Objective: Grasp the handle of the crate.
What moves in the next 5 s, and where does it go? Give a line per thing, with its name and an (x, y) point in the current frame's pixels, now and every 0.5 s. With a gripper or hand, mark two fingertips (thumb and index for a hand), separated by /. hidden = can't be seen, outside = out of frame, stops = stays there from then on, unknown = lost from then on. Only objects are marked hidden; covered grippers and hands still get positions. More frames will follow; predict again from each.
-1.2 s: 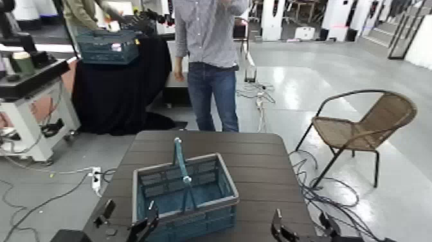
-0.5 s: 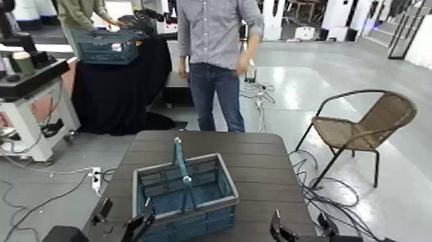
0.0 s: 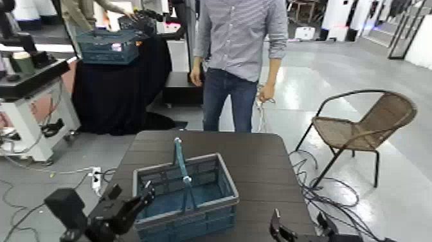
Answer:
blue crate with grey rim and handle: (184, 197) (184, 197) (184, 197) (184, 197) (184, 197) (183, 197) (182, 197) (189, 202) (196, 206) (207, 214) (219, 224)
left gripper: (117, 186)/(150, 185) (138, 174)/(155, 166) (153, 164)/(163, 153) (168, 164)/(176, 151) (180, 164)/(187, 151) (183, 163)/(188, 153) (185, 161)/(188, 157) (194, 166)/(197, 162) (203, 172)/(206, 168) (217, 182)/(219, 178) (233, 194)/(236, 190)
hand of person in checked shirt on the left: (200, 82)/(198, 86) (214, 64)/(213, 68) (207, 62)/(205, 67) (201, 61)/(200, 66) (201, 60)/(200, 66) stops
hand of person in checked shirt on the right: (259, 95)/(261, 102) (269, 78)/(265, 91) (256, 73)/(252, 85) (248, 69)/(245, 82) stops
hand of person in olive top on the left: (94, 30)/(96, 33) (86, 28)/(89, 32) (102, 18)/(106, 20) (92, 24)/(93, 28) (98, 28)/(101, 31) (95, 29)/(97, 32) (88, 29)/(89, 32) (83, 31)/(84, 35) (78, 33)/(78, 38) (70, 38)/(69, 43) (66, 42)/(64, 48)
hand of person in olive top on the right: (132, 16)/(137, 18) (127, 19)/(132, 22) outside (106, 18)/(110, 20) (101, 25)/(105, 27) (98, 27)/(102, 29) (97, 27)/(101, 30) (91, 28)/(95, 31) (86, 29)/(89, 32) (82, 29)/(84, 32) (81, 28)/(84, 32)

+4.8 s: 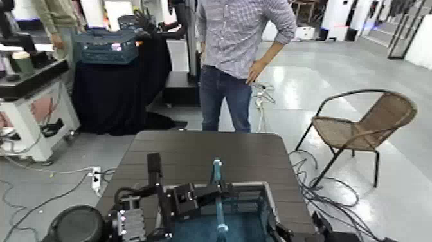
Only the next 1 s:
blue crate with grey rim and handle: (217, 222) (223, 227) (226, 228)
left gripper: (229, 191)/(232, 187) (240, 199)/(243, 194) (241, 198)/(244, 193)
hand of person in olive top on the left: (63, 43)/(60, 49) (71, 41)/(70, 46) (68, 41)/(66, 47)
hand of person in olive top on the right: (81, 28)/(83, 32) (82, 28)/(84, 32) (105, 15)/(109, 21)

